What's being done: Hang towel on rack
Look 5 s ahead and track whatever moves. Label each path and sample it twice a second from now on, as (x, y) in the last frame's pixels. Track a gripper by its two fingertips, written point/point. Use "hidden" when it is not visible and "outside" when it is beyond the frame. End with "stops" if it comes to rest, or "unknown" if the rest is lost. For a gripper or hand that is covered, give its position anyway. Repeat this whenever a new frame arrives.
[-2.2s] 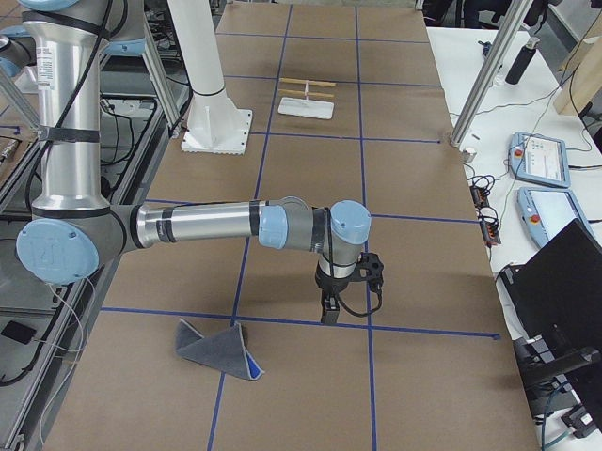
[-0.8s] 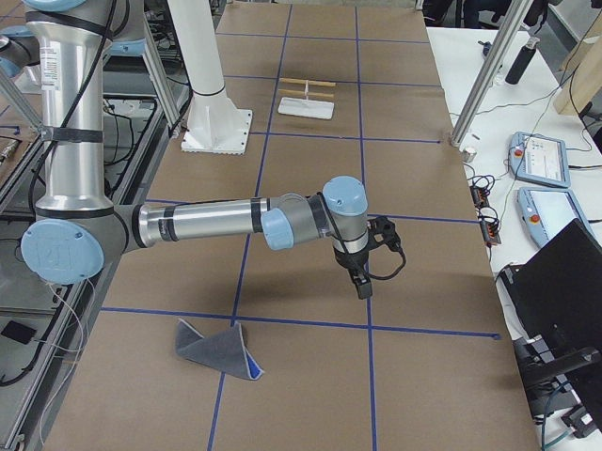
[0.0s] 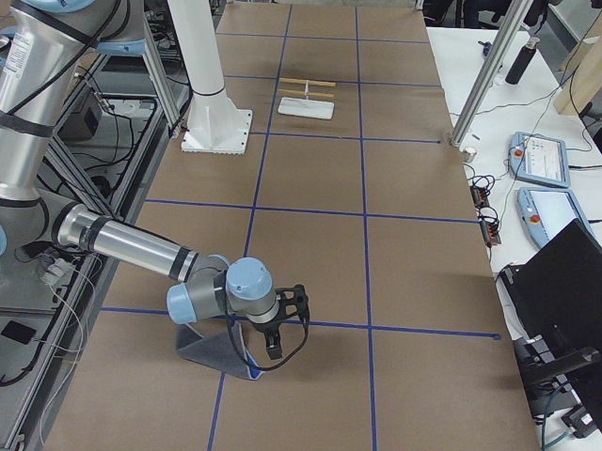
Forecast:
grey and blue towel: (219, 350) (219, 350) (219, 350) (219, 350) (219, 350) (219, 350) (219, 350) (232, 349) (258, 332) (299, 270) (339, 207)
robot's right gripper: (274, 320)/(279, 351) (249, 341)/(252, 371) (246, 351)/(248, 378) (248, 358)/(250, 379) (251, 362)/(252, 383) (253, 368)/(254, 380) (255, 372)/(255, 372) (266, 351)/(266, 352) (320, 310)/(320, 310) (381, 242)/(381, 243) (389, 168)/(389, 169)

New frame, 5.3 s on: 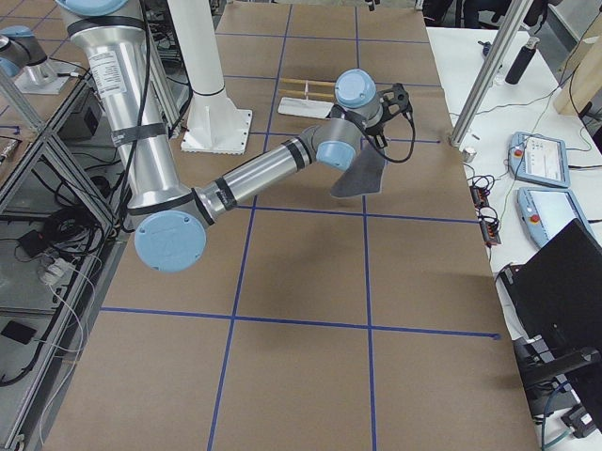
grey and blue towel: (361, 174) (351, 141) (342, 115) (336, 103) (332, 100) (331, 100) (332, 100) (334, 100) (336, 100) (342, 96) (350, 91)
robot's left gripper: (378, 5)/(372, 11) (369, 36)/(372, 37) (355, 58)/(364, 57) (345, 73)/(356, 71) (342, 75)/(355, 74) (343, 78)/(353, 76) (342, 81)/(348, 80) (344, 81)/(346, 81) (344, 80)/(344, 80) (346, 78)/(346, 78) (354, 72)/(354, 72)
robot's right gripper: (381, 139)/(381, 139) (367, 101)/(367, 101) (353, 78)/(353, 78) (344, 68)/(344, 68) (339, 66)/(339, 66) (338, 65)/(339, 65) (339, 64)/(339, 64) (339, 63)/(339, 63) (339, 64)/(339, 64) (330, 57)/(334, 67) (321, 70)/(327, 90)

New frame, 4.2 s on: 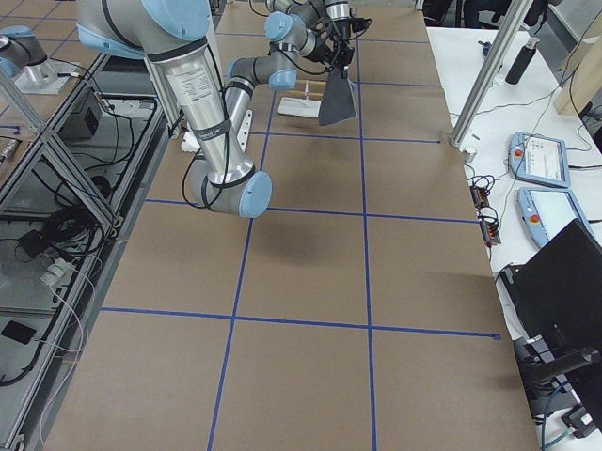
grey and blue towel: (337, 100) (345, 95) (346, 90) (335, 88) (325, 85) (321, 84) (323, 86) (323, 90) stops
robot's left gripper: (344, 80)/(345, 80) (349, 76)/(349, 76) (352, 70)/(352, 70) (335, 63)/(336, 63) (325, 63)/(326, 63) (325, 64)/(325, 64) (328, 69)/(328, 69) (333, 70)/(334, 72) (343, 55)/(341, 62) (360, 18)/(355, 28) outside/(356, 1)
robot's right gripper: (338, 64)/(338, 64) (325, 56)/(330, 71) (324, 79)/(329, 99) (347, 115)/(353, 133) (377, 163)/(388, 180) (387, 194)/(401, 213) (388, 198)/(403, 218) (388, 198)/(402, 219) (377, 218)/(387, 243) (349, 263)/(352, 292) (339, 280)/(337, 312)

